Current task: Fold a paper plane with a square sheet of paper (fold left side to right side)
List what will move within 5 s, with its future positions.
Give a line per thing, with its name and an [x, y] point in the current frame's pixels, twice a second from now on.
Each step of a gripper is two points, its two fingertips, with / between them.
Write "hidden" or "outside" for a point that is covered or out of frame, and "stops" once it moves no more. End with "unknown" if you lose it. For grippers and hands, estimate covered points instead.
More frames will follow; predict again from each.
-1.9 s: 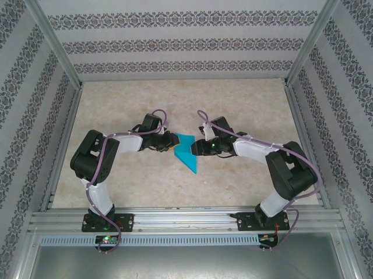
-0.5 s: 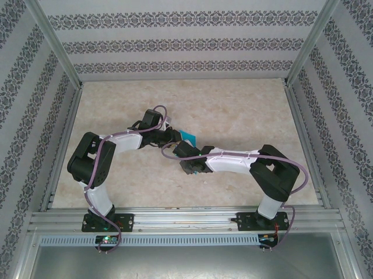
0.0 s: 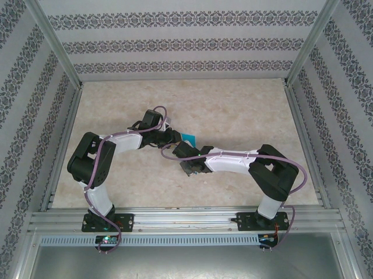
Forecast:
robot's left gripper: [180, 143]/[182, 141] [162, 133]/[166, 130] [152, 145]/[156, 142] [165, 152]/[169, 149] [179, 154]/[184, 152] [184, 154]/[190, 151] stops
robot's right gripper: [191, 164]/[192, 163] [192, 165]/[192, 164] [193, 165]/[193, 165] [193, 166]/[193, 166] [194, 167]/[194, 167] [194, 167]/[194, 167] [194, 168]/[194, 168] [193, 167]/[195, 167] [194, 156]/[199, 158] [191, 156]/[194, 157] [194, 157]/[194, 157]

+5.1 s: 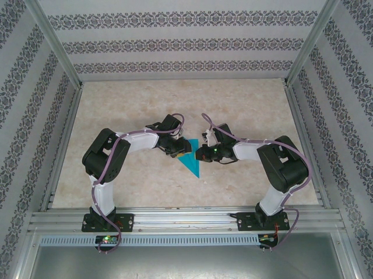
robot's left gripper: [184, 155]/[190, 153] [184, 155]/[190, 153] [184, 155]/[190, 153] [184, 155]/[190, 153] [186, 154]/[193, 151] [185, 149]/[189, 147] [194, 151]/[194, 151] [192, 152]/[192, 152] stops
robot's right gripper: [195, 158]/[195, 158] [196, 157]/[196, 157] [196, 158]/[196, 158] [197, 158]/[197, 158] [196, 158]/[197, 158] [196, 158]/[197, 158] [196, 158]/[197, 158] [196, 158]/[197, 158] [196, 158]/[196, 158] [195, 157]/[197, 158] [199, 150]/[201, 150]

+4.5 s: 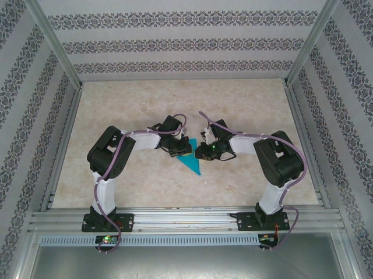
robot's right gripper: [195, 157]/[197, 158] [199, 149]/[201, 150] [194, 166]/[194, 166] [194, 170]/[195, 170] [196, 172]/[196, 172] [196, 172]/[196, 172] [196, 173]/[196, 173] [197, 176]/[197, 176] [202, 180]/[203, 180] [195, 168]/[195, 168] [195, 168]/[196, 168]

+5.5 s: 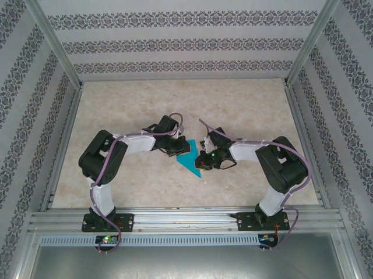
robot's left gripper: [189, 152]/[190, 151] [192, 155]/[193, 155] [193, 158]/[193, 158] [192, 158]/[192, 158] [191, 155]/[191, 155] [185, 145]/[186, 145] [180, 137]/[180, 137] [170, 126]/[170, 126] [178, 137]/[178, 137] [187, 144]/[187, 143] [188, 147]/[188, 147]

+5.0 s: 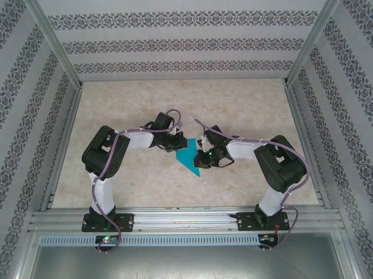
robot's left gripper: [188, 147]/[188, 147] [187, 149]/[188, 149] [188, 149]/[188, 149] [188, 149]/[188, 149] [188, 149]/[188, 149] [188, 149]/[188, 149] [187, 149]/[188, 149] [188, 149]/[188, 149] [188, 149]/[188, 149] [188, 149]/[189, 148] [183, 127]/[187, 126]
robot's right gripper: [195, 167]/[195, 167] [195, 167]/[195, 167] [197, 155]/[198, 155] [194, 158]/[195, 158] [189, 158]/[189, 158] [188, 157]/[188, 157] [190, 161]/[190, 161] [193, 168]/[193, 168] [197, 172]/[197, 173] [204, 179]/[204, 179] [199, 157]/[205, 158]

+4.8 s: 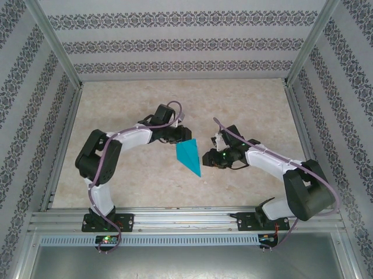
blue folded paper: [188, 155] [188, 155] [188, 153] [193, 133] [185, 116] [183, 114] [184, 113] [185, 112] [185, 111] [184, 110] [188, 112]
robot's left gripper: [188, 139]/[192, 138] [168, 128]/[172, 127] [161, 127]/[166, 126] [159, 118]/[166, 117] [174, 105]/[177, 107] [180, 110]/[183, 111] [183, 110]/[183, 110] [183, 109]/[183, 109] [183, 108]/[183, 108] [183, 108]/[183, 108] [176, 109]/[181, 110]
robot's right gripper: [203, 164]/[208, 165] [195, 154]/[200, 154] [193, 153]/[195, 153] [197, 135]/[197, 136] [195, 116]/[195, 116] [191, 116]/[191, 116] [191, 115]/[191, 115] [202, 116]/[206, 116] [189, 129]/[194, 129] [190, 122]/[191, 122] [191, 123]/[191, 123]

